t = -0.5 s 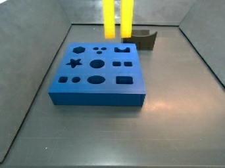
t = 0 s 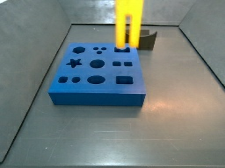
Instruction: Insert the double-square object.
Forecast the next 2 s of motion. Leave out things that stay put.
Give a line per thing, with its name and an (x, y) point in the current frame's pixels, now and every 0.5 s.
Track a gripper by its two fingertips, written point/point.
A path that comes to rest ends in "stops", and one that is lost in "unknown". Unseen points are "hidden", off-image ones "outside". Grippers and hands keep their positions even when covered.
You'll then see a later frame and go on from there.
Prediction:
yellow double-square peg: (129, 15) (133, 25) (128, 32) (125, 36) (123, 47)
robot gripper: outside (119, 13)/(148, 12) (115, 22)/(142, 22) (112, 27)/(139, 27) (111, 37)/(137, 38)

